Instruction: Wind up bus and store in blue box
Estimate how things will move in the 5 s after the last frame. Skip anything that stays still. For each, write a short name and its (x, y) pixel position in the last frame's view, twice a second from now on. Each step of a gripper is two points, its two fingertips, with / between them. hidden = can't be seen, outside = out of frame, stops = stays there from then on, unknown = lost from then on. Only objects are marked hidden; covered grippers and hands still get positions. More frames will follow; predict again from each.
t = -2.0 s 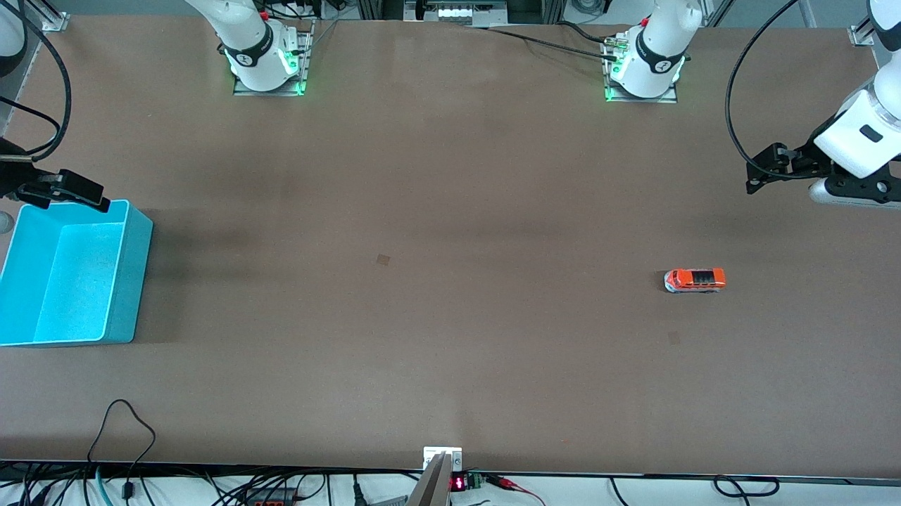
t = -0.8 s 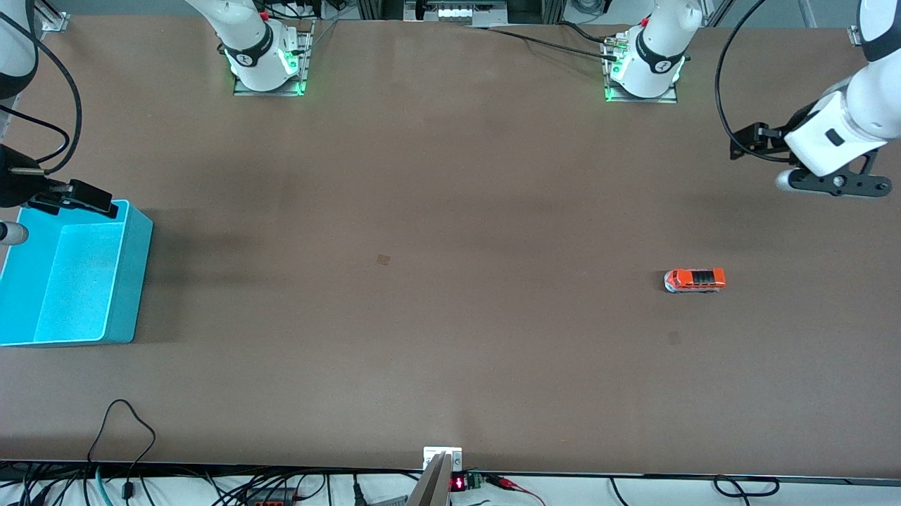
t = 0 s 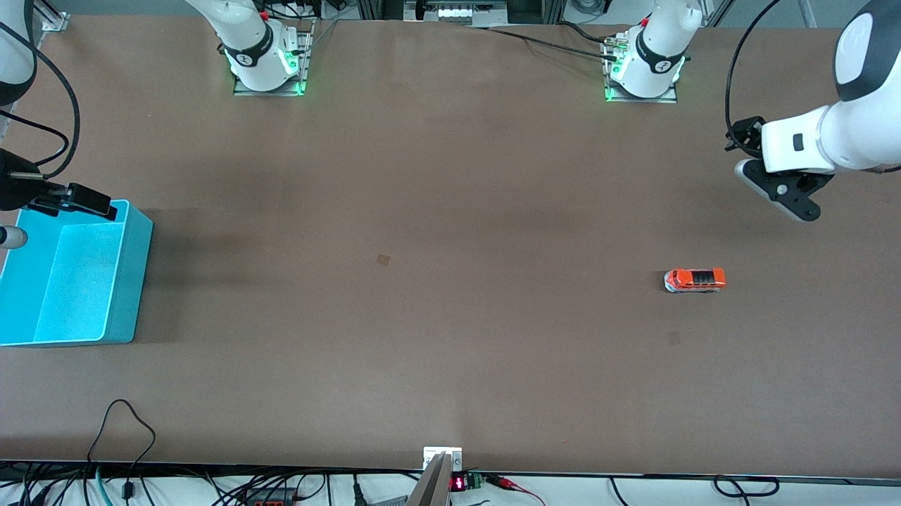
orange toy bus: (694, 280) (694, 280) (694, 280) (694, 280) (694, 280) (694, 280) (713, 281) (743, 283) (756, 284) (729, 285) (654, 288)
robot's left gripper: (731, 148)/(770, 179) (731, 213)/(753, 252) (712, 253)/(724, 291) (700, 254)/(709, 290) (695, 269)/(700, 292) (695, 272)/(699, 292) (713, 272)/(717, 292) (756, 274)/(762, 294) (756, 272)/(762, 295) (763, 269)/(773, 305) (768, 251)/(781, 289)
robot's right gripper: (59, 211)/(111, 215) (68, 216)/(119, 219) (79, 221)/(127, 225) (76, 217)/(124, 222) stops

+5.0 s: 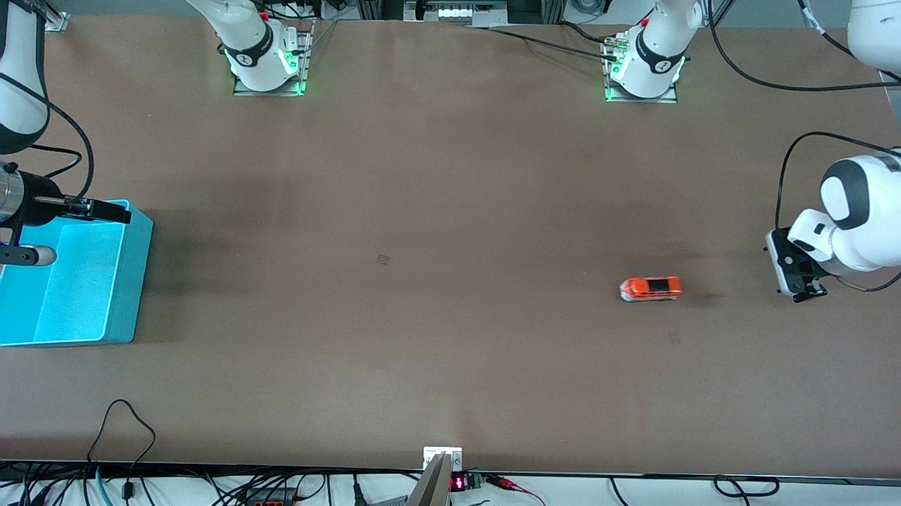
orange toy bus: (650, 288) (528, 294) (405, 301) (287, 306) (223, 311) (196, 312) stops
robot's left gripper: (769, 250)/(781, 288) (779, 224)/(802, 263) (791, 188)/(831, 224) (771, 189)/(823, 212) (764, 188)/(821, 190) (769, 186)/(824, 191) (763, 185)/(818, 191) (760, 186)/(817, 191) (754, 185)/(811, 190) stops
robot's right gripper: (79, 213)/(127, 217) (79, 213)/(127, 217) (79, 213)/(126, 217) (79, 213)/(126, 217) (79, 214)/(126, 217) (92, 222)/(138, 215) (115, 257)/(151, 231) (145, 309)/(167, 269) (173, 319)/(185, 279) (174, 323)/(185, 285) (187, 328)/(195, 290)

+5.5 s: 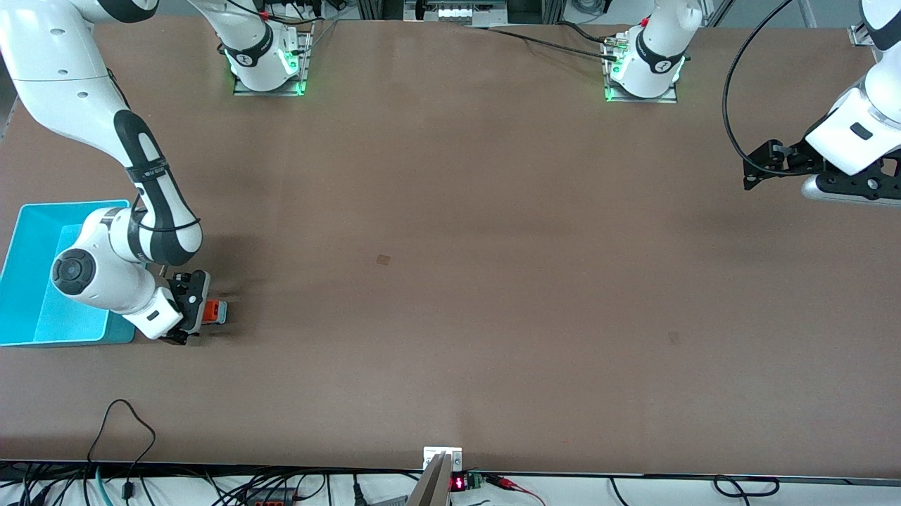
orange toy bus: (196, 312) (194, 315) (181, 317) (134, 293) (78, 261) (69, 253) (74, 252) (83, 256) stops
robot's left gripper: (748, 185)/(805, 190) (752, 185)/(809, 189) (749, 183)/(806, 187) (745, 183)/(801, 186) (745, 182)/(801, 186) (746, 181)/(802, 185) (746, 181)/(803, 185) (744, 181)/(800, 185) (735, 181)/(792, 184) stops
robot's right gripper: (195, 333)/(203, 296) (200, 328)/(203, 308) (186, 332)/(193, 311) (134, 306)/(154, 287) (68, 272)/(93, 266) (63, 264)/(87, 261) (71, 263)/(92, 261) (75, 268)/(97, 265) (68, 266)/(103, 262) (33, 265)/(75, 257) (33, 217)/(83, 207)

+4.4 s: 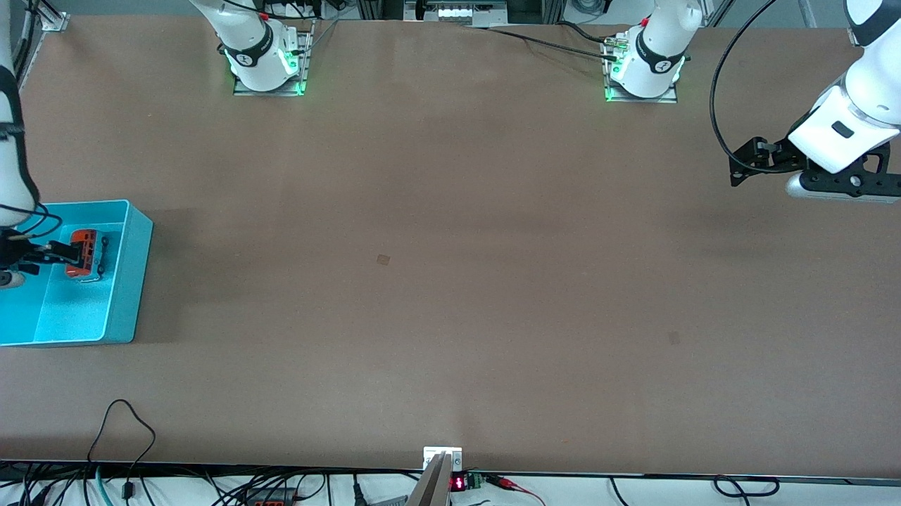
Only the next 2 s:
robot's right gripper: (41, 270)/(82, 264) (19, 228)/(67, 218) (41, 173)/(96, 162) (55, 163)/(110, 155) (50, 162)/(106, 154)

